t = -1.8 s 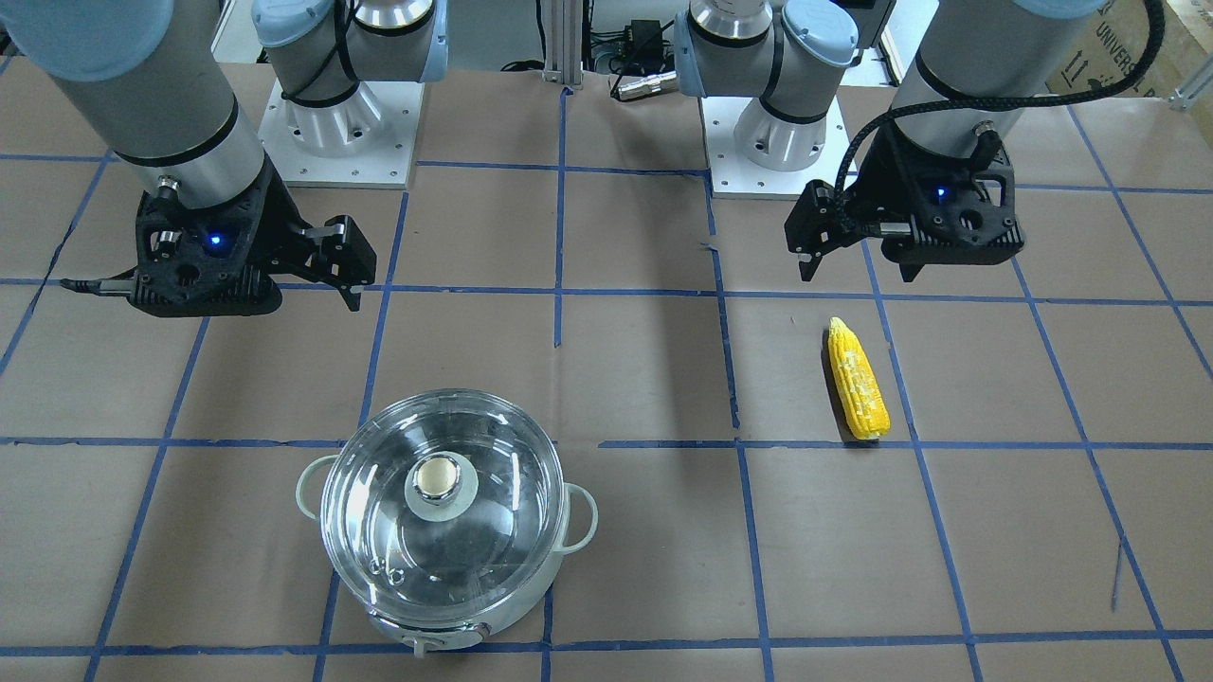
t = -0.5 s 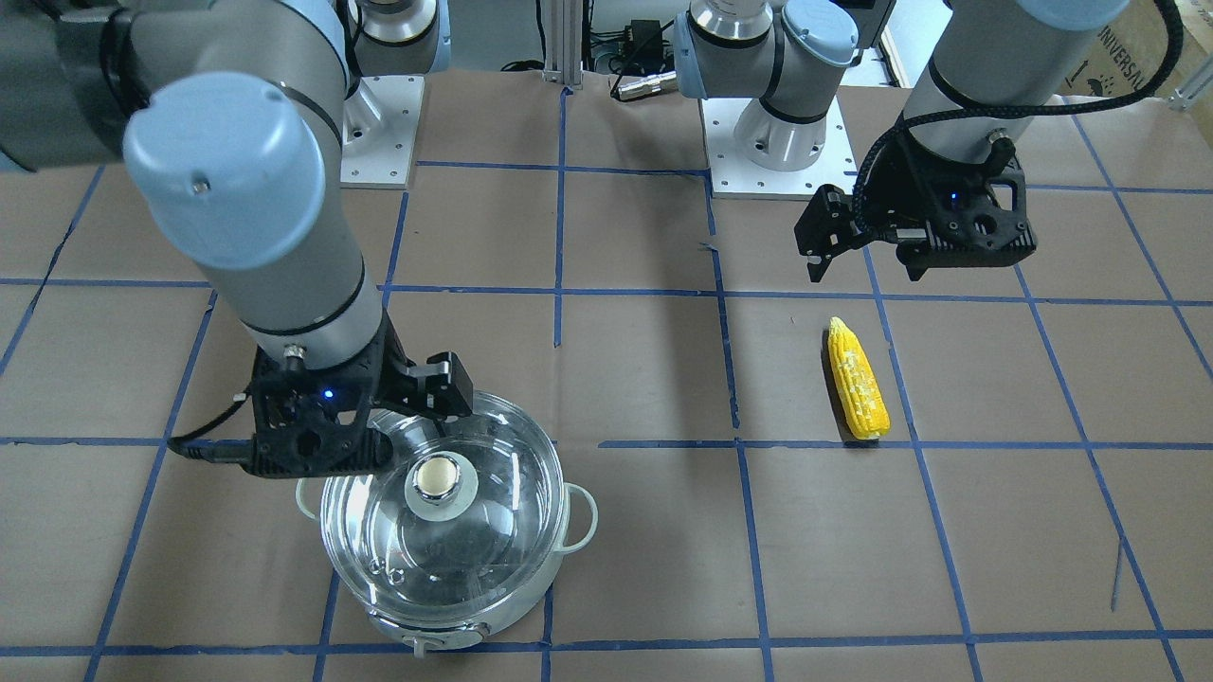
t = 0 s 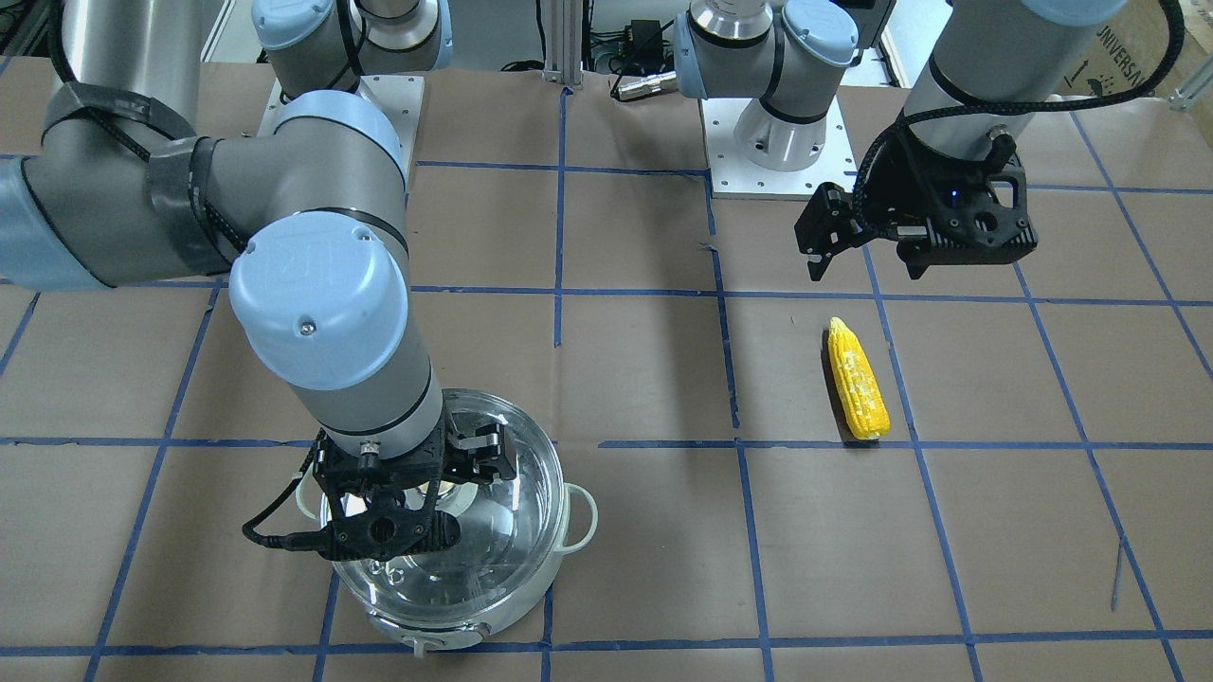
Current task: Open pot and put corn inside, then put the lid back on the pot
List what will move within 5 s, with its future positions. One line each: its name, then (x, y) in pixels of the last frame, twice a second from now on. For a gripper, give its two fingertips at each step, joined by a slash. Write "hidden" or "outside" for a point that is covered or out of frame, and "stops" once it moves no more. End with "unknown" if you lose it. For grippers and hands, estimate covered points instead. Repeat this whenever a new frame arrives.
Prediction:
glass pot lid with knob: (443, 498) (443, 498) (443, 498) (440, 494) (427, 479) (371, 447) (252, 389) (222, 370) stops
yellow corn cob: (857, 381) (857, 381) (857, 381) (857, 381) (857, 381) (857, 381) (857, 381) (857, 381) (857, 381) (851, 383) (833, 390)
robot's left gripper: (906, 273)/(816, 275) (906, 272)/(816, 273) (906, 272)/(816, 273) (906, 271)/(816, 273) (907, 271)/(817, 273) (908, 271)/(818, 272) (935, 292)/(855, 292) (920, 357)/(854, 354) (899, 394)/(839, 387) (884, 397)/(838, 393) (863, 405)/(833, 404)
robot's right gripper: (478, 485)/(382, 493) (481, 482)/(389, 490) (480, 475)/(391, 483) (467, 481)/(410, 486) (453, 478)/(404, 483) (408, 427)/(353, 433) (268, 356)/(208, 363) (231, 334)/(172, 341) stops

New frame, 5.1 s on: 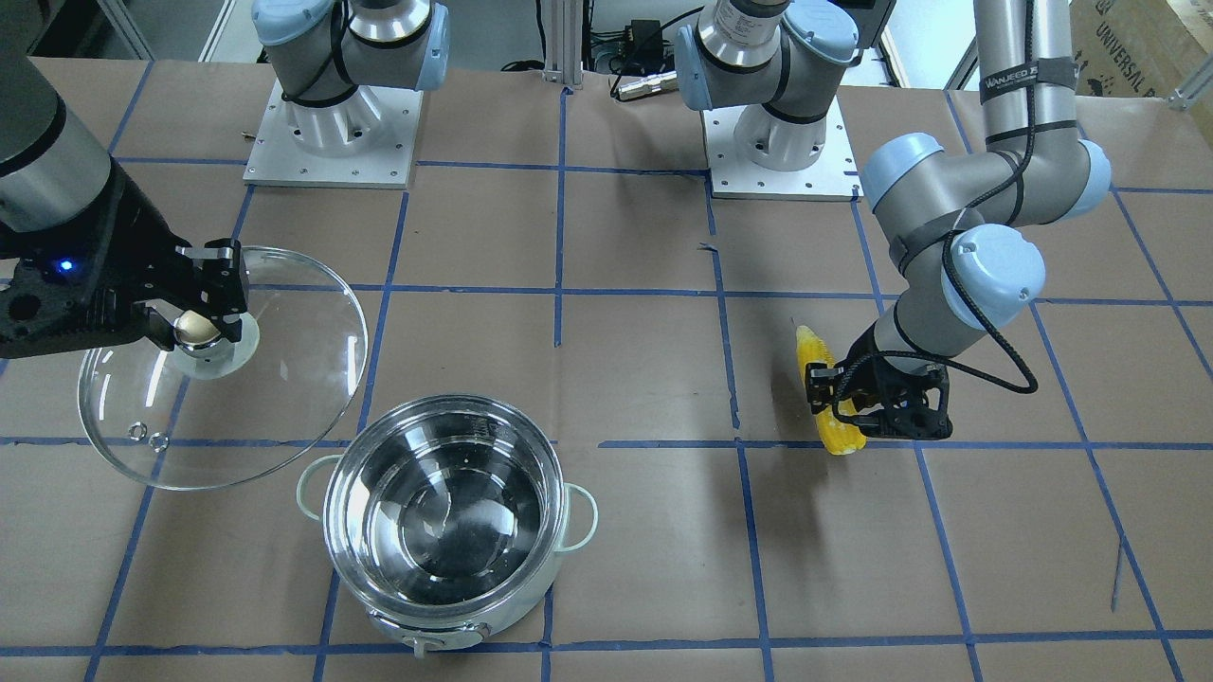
glass pot lid with knob: (224, 368) (224, 368) (224, 368) (225, 368) (225, 368) (225, 368) (290, 403) (358, 440) (399, 460) (438, 480) (442, 492)
yellow corn cob: (828, 392) (746, 425) (638, 469) (528, 513) (462, 533) (446, 527) stops
robot's left gripper: (846, 409)/(816, 408) (770, 442)/(734, 437) (596, 502)/(570, 498) (500, 550)/(475, 547) (513, 552)/(463, 546) (577, 548)/(483, 539) (730, 510)/(632, 497) (882, 378)/(785, 365) (949, 282)/(852, 271) (926, 267)/(833, 256) (925, 282)/(832, 271)
robot's right gripper: (233, 334)/(175, 341) (234, 335)/(176, 342) (234, 335)/(177, 342) (235, 335)/(178, 343) (236, 335)/(178, 343) (237, 336)/(180, 343) (279, 357)/(221, 362) (396, 415)/(339, 425) (453, 454)/(401, 467) (456, 458)/(407, 471) (460, 471)/(412, 484)

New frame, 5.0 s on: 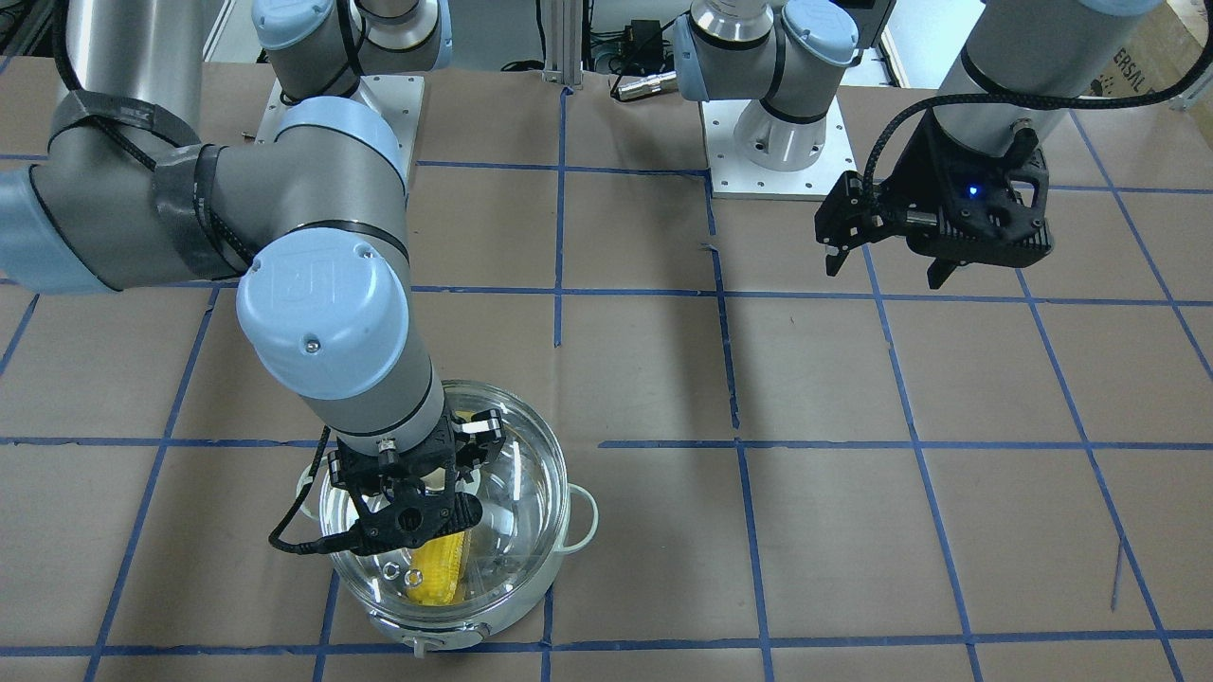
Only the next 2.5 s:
robot's right gripper: (460, 472)/(412, 484) (459, 474)/(412, 486) (465, 484)/(400, 500) (467, 479)/(372, 501) (352, 418)/(246, 437) (300, 368)/(198, 380)

